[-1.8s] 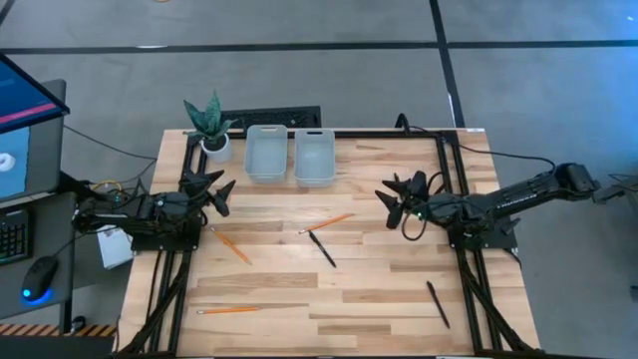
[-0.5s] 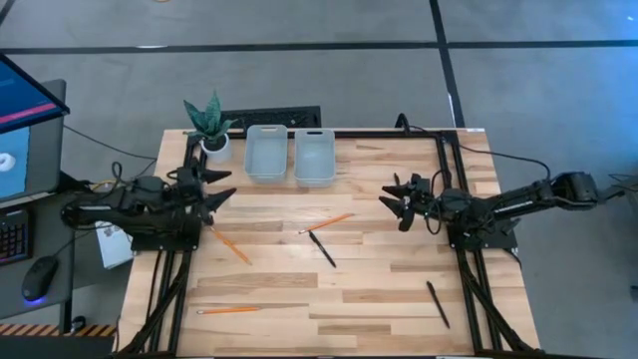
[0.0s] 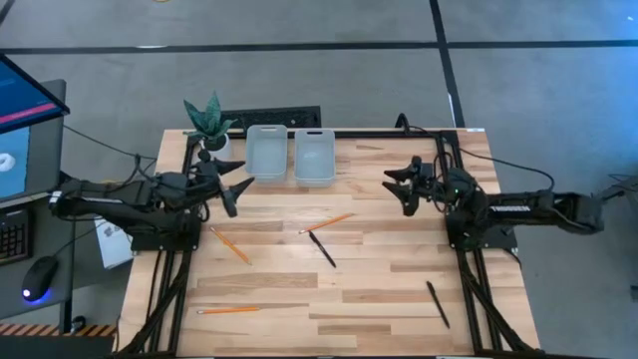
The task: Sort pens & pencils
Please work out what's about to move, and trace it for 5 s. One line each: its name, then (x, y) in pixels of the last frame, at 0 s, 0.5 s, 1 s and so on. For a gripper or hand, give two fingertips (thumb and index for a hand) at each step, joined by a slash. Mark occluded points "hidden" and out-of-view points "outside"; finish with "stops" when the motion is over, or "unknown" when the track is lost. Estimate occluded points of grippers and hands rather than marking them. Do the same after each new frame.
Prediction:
robot's left gripper: (245, 161)/(253, 175) (238, 164)/(248, 175) (225, 192)/(239, 195) (223, 216)/(239, 215) (217, 222)/(234, 219) (208, 234)/(223, 228) (218, 241)/(232, 234) (223, 246)/(236, 239) (225, 248)/(237, 241) (230, 246)/(236, 243) (232, 245)/(238, 242)
robot's right gripper: (382, 182)/(384, 172) (391, 168)/(391, 157) stops

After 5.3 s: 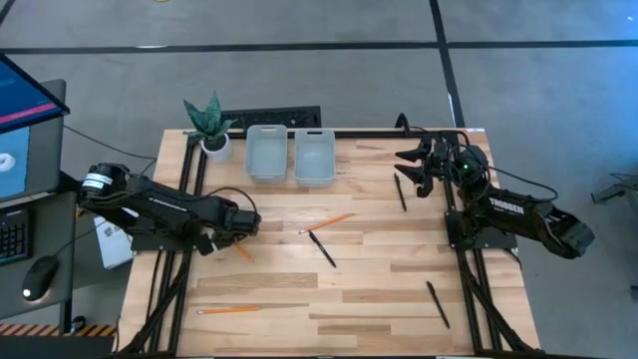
orange pencil: (234, 243) (234, 243) (236, 242) (236, 243) (236, 243) (240, 239) (249, 222) (257, 180) (265, 138) (260, 135) (266, 150)
robot's left gripper: (233, 246)/(239, 243) (233, 245)/(240, 242) (238, 242)/(238, 241) (237, 240)/(238, 240) (237, 239)/(238, 239) (241, 235)/(242, 235) (253, 222)/(254, 222) (270, 188)/(271, 189) (264, 138)/(265, 138) (260, 134)/(261, 134) (269, 148)/(270, 149)

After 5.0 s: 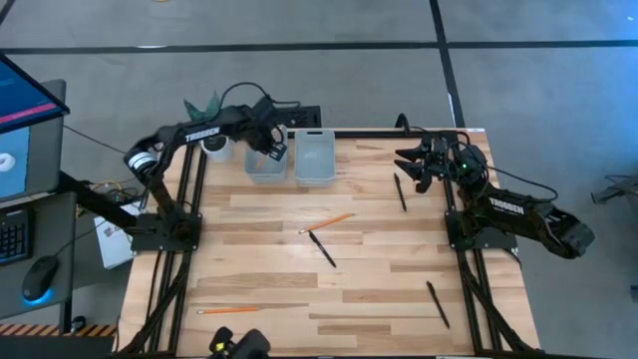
robot's left gripper: (269, 148)/(270, 149) (268, 151)/(269, 152) (266, 150)/(267, 151) (264, 151)/(265, 151) (264, 151)/(265, 151) (265, 153)/(265, 153) (266, 151)/(266, 152) (266, 151)/(267, 152) (264, 150)/(268, 152) (264, 148)/(268, 150) (261, 131)/(265, 133)

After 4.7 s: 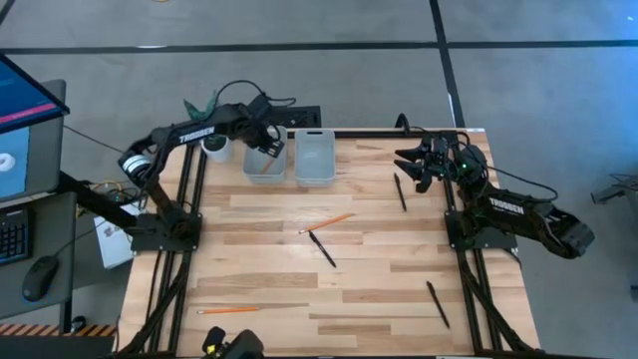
robot's left gripper: (263, 144)/(267, 146) (255, 123)/(260, 125) (251, 125)/(255, 127) (267, 159)/(270, 164) (270, 207)/(271, 212) (265, 246)/(266, 252) (252, 259)/(252, 266) (244, 264)/(249, 279) (237, 279)/(240, 294) (231, 294)/(232, 309) (229, 305)/(231, 320)
robot's right gripper: (394, 160)/(395, 151) (394, 160)/(395, 151) (394, 160)/(395, 151) (394, 162)/(395, 153) (394, 162)/(394, 153) (394, 163)/(394, 154) (391, 170)/(390, 162) (389, 171)/(388, 162) (389, 168)/(389, 160) (389, 168)/(388, 160) (387, 173)/(386, 165)

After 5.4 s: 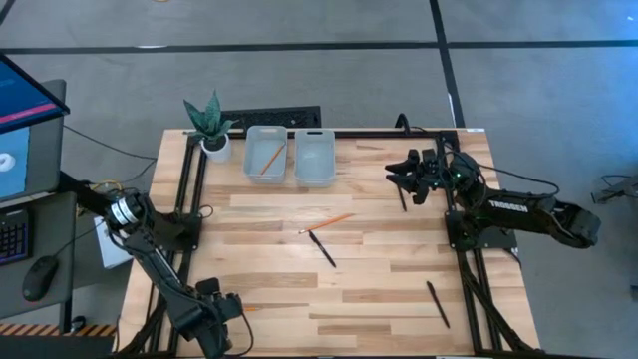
orange pencil: (229, 310) (229, 310) (229, 310) (227, 316) (227, 316) (227, 316) (227, 316) (228, 308) (228, 307) (231, 307) (237, 300)
robot's left gripper: (221, 310)/(223, 324) (221, 304)/(223, 318) (220, 307)/(221, 321) (220, 307)/(224, 320) (219, 310)/(220, 322) (220, 311)/(221, 317) (221, 312)/(221, 316) (222, 314)/(222, 314) (224, 312)/(224, 313) (225, 312)/(225, 312) (239, 308)/(239, 308)

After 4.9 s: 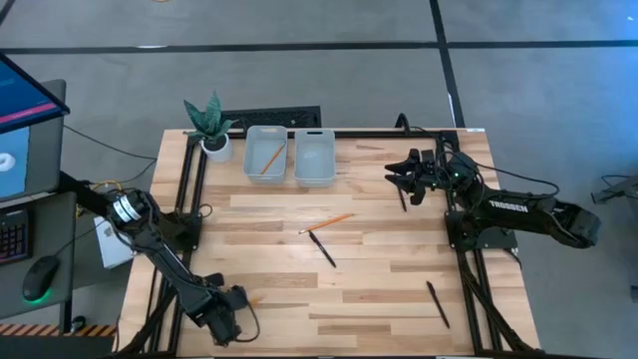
orange pencil: (233, 306) (252, 273) (271, 240) (290, 206) (284, 162) (266, 142) (261, 142) (264, 146) (269, 150) (273, 152) (274, 153)
human hand: outside outside outside outside outside outside (226, 348)/(216, 348) (240, 336)/(229, 330) (245, 335)/(234, 325) (244, 338)/(234, 326) (243, 341)/(237, 331)
robot's left gripper: (231, 310)/(231, 310) (246, 291)/(246, 292) (265, 257)/(265, 257) (284, 208)/(284, 208) (281, 152)/(281, 153) (259, 125)/(259, 125) (257, 131)/(257, 131) (260, 134)/(260, 134) (263, 142)/(263, 142) (267, 147)/(267, 147) (267, 147)/(267, 147)

